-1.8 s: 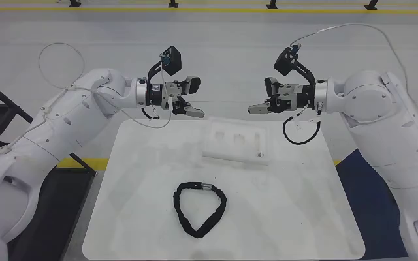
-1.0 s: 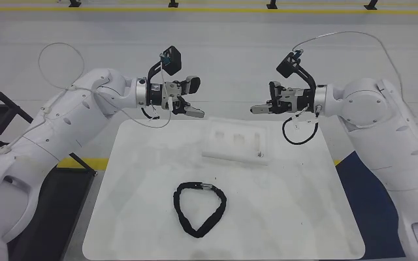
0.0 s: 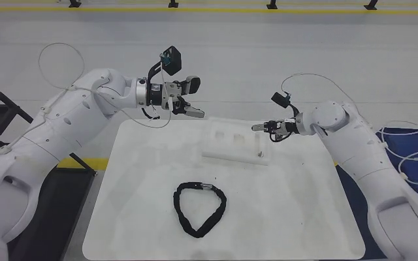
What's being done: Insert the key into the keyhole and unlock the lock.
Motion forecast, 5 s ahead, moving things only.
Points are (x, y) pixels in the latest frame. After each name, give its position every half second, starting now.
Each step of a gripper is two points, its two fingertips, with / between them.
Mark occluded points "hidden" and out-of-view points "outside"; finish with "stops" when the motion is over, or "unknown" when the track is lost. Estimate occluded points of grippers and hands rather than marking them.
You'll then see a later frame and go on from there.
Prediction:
small metal key: (260, 155) (260, 155) (260, 155) (260, 155) (260, 155) (260, 155) (260, 154) (258, 152) (256, 149) (258, 147) (273, 143)
robot's right gripper: (252, 128)/(272, 136) (242, 145)/(267, 153) (240, 149)/(267, 152) (239, 149)/(267, 151) (237, 155)/(268, 154) (250, 156)/(263, 156) (256, 155)/(262, 156) (259, 154)/(260, 155) (256, 149)/(256, 149) (258, 149)/(258, 149) (276, 143)/(276, 143)

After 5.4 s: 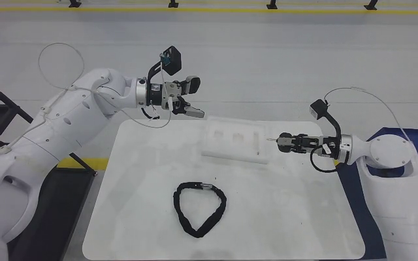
small metal key: (274, 140) (274, 140) (274, 140) (274, 140) (274, 140) (274, 140) (274, 140) (274, 140) (273, 143) (274, 155) (280, 170)
black chain lock: (200, 208) (200, 208) (200, 208) (200, 208) (200, 208) (200, 208) (200, 208) (201, 207) (209, 201) (227, 189) (244, 181)
robot's left gripper: (199, 82)/(204, 116) (198, 113)/(204, 146) (197, 141)/(200, 173) (201, 158)/(200, 191) (203, 158)/(201, 192) (204, 168)/(198, 203) (206, 168)/(200, 201) (208, 185)/(207, 189) (223, 174)/(222, 176) (241, 169)/(241, 170) (257, 165)/(257, 167)
robot's right gripper: (276, 141)/(276, 142) (276, 141)/(276, 142) (276, 141)/(276, 142) (276, 141)/(276, 142) (276, 141)/(276, 142) (276, 141)/(276, 142) (276, 141)/(276, 142) (276, 141)/(276, 142) (276, 141)/(276, 142) (273, 159)/(273, 160) (281, 172)/(282, 172)

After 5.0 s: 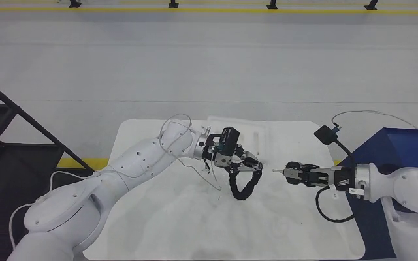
small metal key: (280, 171) (281, 171) (283, 176) (280, 173) (277, 171) (277, 171) (276, 172) (274, 172) stops
black chain lock: (246, 181) (249, 182) (251, 180) (252, 180) (253, 181) stops
robot's left gripper: (258, 165)/(258, 167) (262, 166)/(261, 167) (263, 167)/(263, 169) (266, 169)/(266, 171) (268, 167)/(268, 169) stops
robot's right gripper: (282, 173)/(282, 173) (283, 173)/(284, 173) (285, 178)/(285, 177) (282, 173)/(282, 173) (279, 173)/(279, 173) (278, 174)/(278, 174) (277, 173)/(278, 173) (274, 174)/(275, 173) (272, 173)/(273, 173) (272, 175)/(272, 175) (270, 179)/(270, 179)

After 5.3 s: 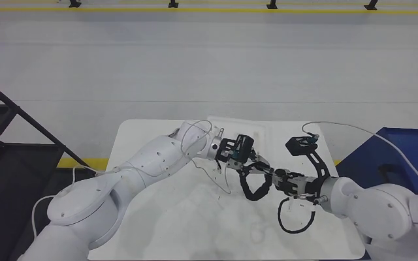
small metal key: (272, 174) (270, 178) (268, 179) (269, 176) (264, 179) (263, 182) (264, 185) (261, 192) (259, 195) stops
black chain lock: (255, 182) (251, 182) (247, 182) (236, 182) (224, 186) (213, 189) stops
robot's left gripper: (270, 169)/(269, 170) (261, 171)/(260, 173) (254, 172)/(254, 173) (233, 169)/(233, 170) (216, 175)/(216, 177) (205, 177)/(205, 178) (209, 178)/(209, 180) stops
robot's right gripper: (271, 179)/(271, 179) (269, 183)/(270, 182) (266, 183)/(267, 183) (268, 178)/(269, 178) (261, 181)/(262, 181) (261, 182)/(262, 182) (262, 185)/(268, 186) (256, 193)/(265, 191) (257, 193)/(266, 190) (258, 194)/(264, 191) (260, 189)/(260, 189)

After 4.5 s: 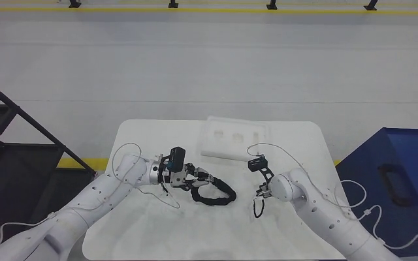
small metal key: (257, 198) (257, 194) (253, 172) (251, 151) (254, 151) (256, 150) stops
robot's right gripper: (258, 194)/(264, 191) (260, 189)/(260, 189) (252, 173)/(252, 173) (249, 152)/(249, 152) (253, 145)/(254, 145) (258, 146)/(258, 146) (258, 146)/(258, 146) (258, 145)/(258, 145) (261, 147)/(261, 147) (260, 150)/(260, 151) (256, 148)/(263, 150)

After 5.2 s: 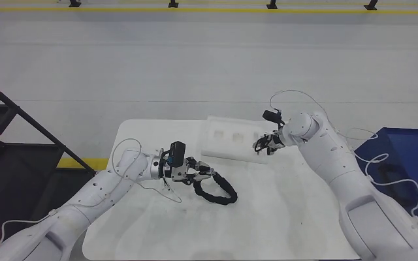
small metal key: (259, 153) (259, 153) (259, 153) (259, 151) (260, 147) (265, 146) (265, 145) (263, 156) (260, 170) (257, 179) (255, 179)
robot's left gripper: (212, 171)/(212, 173) (212, 171)/(212, 173) (212, 171)/(212, 173) (212, 171)/(212, 173) (212, 171)/(212, 173) (212, 171)/(212, 173) (212, 171)/(212, 173) (212, 171)/(212, 173) (212, 171)/(212, 173) (212, 171)/(212, 173) (231, 173)/(230, 175)
robot's right gripper: (251, 146)/(267, 150) (249, 146)/(265, 152) (251, 149)/(262, 155) (254, 151)/(257, 153) (259, 148)/(259, 149) (267, 145)/(267, 145) (265, 145)/(266, 145) (261, 151)/(261, 151) (262, 171)/(262, 171) (261, 180)/(261, 180) (258, 181)/(259, 181)

